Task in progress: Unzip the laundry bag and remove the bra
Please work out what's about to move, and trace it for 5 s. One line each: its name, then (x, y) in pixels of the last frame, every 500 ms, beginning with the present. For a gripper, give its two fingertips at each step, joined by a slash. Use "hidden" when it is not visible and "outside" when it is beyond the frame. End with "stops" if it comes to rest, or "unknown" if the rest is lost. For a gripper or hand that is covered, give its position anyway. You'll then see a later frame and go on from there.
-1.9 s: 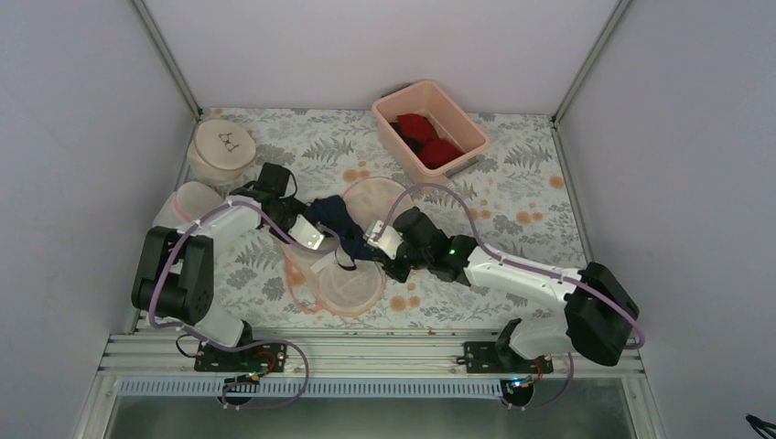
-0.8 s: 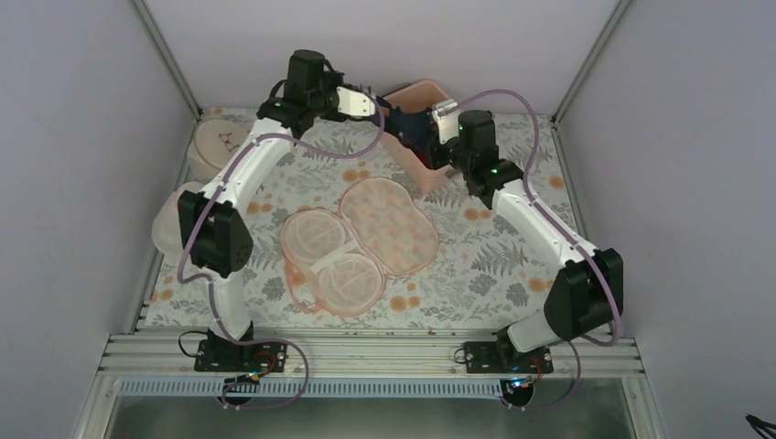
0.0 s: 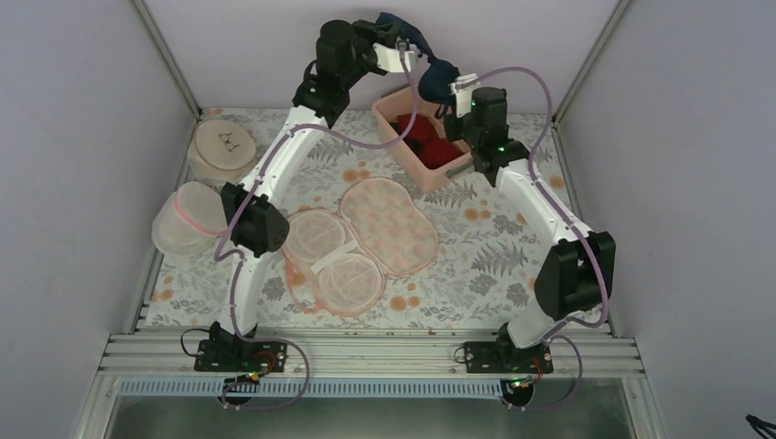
navy blue bra: (424, 59) (426, 122) (406, 132) (409, 139) (428, 142) (437, 141) (438, 141) (438, 142) (438, 142) (437, 141) (431, 137)
robot's left gripper: (398, 26)/(398, 27) (401, 79)/(401, 80) (370, 101)/(370, 102) (367, 100)/(367, 101) (392, 101)/(392, 102) (397, 102)/(397, 103) (397, 104)/(397, 104) (397, 106)/(397, 106) (397, 105)/(397, 106) (395, 110)/(395, 111) (391, 78)/(391, 115)
robot's right gripper: (455, 106)/(456, 106) (438, 142)/(438, 142) (425, 166)/(426, 166) (426, 168)/(426, 168) (447, 161)/(449, 161) (457, 149)/(480, 152) (447, 134)/(471, 122) (430, 113)/(445, 87) (410, 125)/(417, 108) (411, 115)/(412, 112) (408, 114)/(409, 114)

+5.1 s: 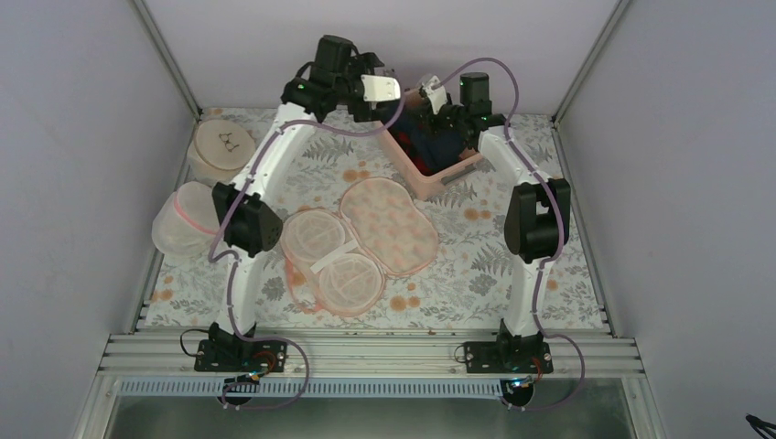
peach patterned mesh laundry bag: (358, 246) (358, 246) (358, 246) (358, 246) (358, 246) (358, 246) (358, 246) (355, 247) (349, 247) (340, 250) (329, 258)
robot's left gripper: (384, 68)/(388, 109) (367, 69)/(378, 109) (359, 71)/(373, 110) (348, 77)/(365, 114) (313, 134)/(335, 162) (276, 184)/(301, 204) (271, 206)/(292, 220) (282, 218)/(298, 227) (293, 224)/(294, 224) stops
robot's right gripper: (407, 113)/(407, 113) (421, 116)/(421, 116) (432, 127)/(435, 128) (436, 107)/(456, 105) (435, 149)/(451, 148) (407, 140)/(444, 131) (412, 238)/(445, 234) (416, 244)/(441, 242) (413, 242)/(414, 242) (345, 249)/(345, 249) (322, 303)/(322, 303)

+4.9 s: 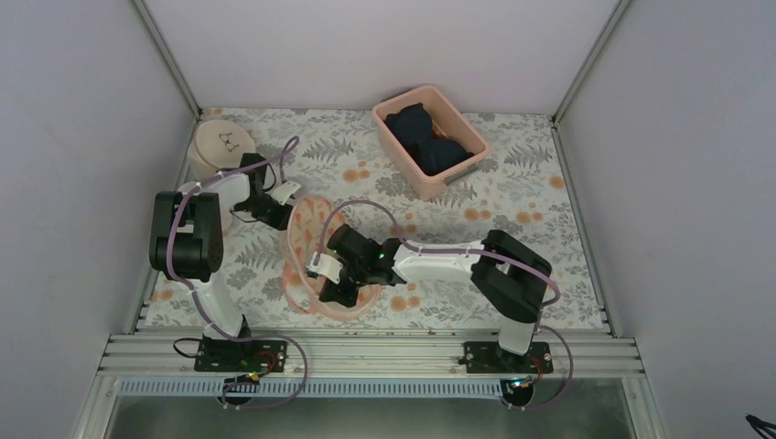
peach patterned mesh laundry bag: (329, 258) (329, 259) (330, 261) (330, 261) (323, 257) (321, 239) stops
robot's left gripper: (296, 225)/(297, 226) (292, 218)/(298, 220) (260, 172)/(288, 186) (285, 221)/(302, 234) (295, 218)/(296, 219) (294, 200)/(295, 201) (281, 182)/(302, 198) (249, 116)/(285, 132) (239, 166)/(276, 173) (246, 188)/(282, 196) (244, 182)/(281, 190)
robot's right gripper: (320, 300)/(320, 299) (323, 316)/(325, 307) (315, 293)/(324, 257) (350, 235)/(375, 213) (352, 232)/(379, 211) (356, 230)/(383, 209) (357, 229)/(384, 209) (436, 147)/(473, 139) (505, 172)/(542, 176) (496, 187)/(531, 188) (469, 195)/(502, 189)

